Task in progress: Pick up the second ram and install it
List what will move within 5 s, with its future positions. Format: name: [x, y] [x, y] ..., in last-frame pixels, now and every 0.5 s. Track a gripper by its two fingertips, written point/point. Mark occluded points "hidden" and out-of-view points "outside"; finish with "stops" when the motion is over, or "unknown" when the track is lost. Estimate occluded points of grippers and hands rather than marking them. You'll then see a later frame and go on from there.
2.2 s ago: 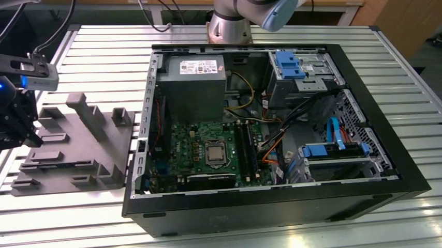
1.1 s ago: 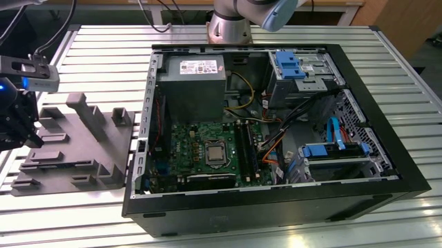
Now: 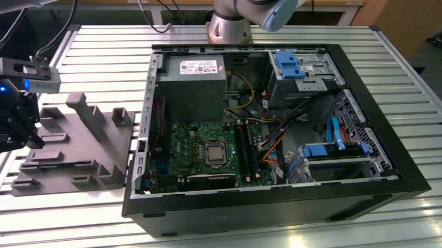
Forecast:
gripper: [39, 149]/[39, 150] [40, 150]/[39, 150] [40, 150]/[40, 150] [40, 150]/[40, 151] [41, 151]/[41, 151] [42, 152]/[42, 152] [42, 152]/[42, 153] [42, 154]/[42, 154] [42, 155]/[42, 155] stops

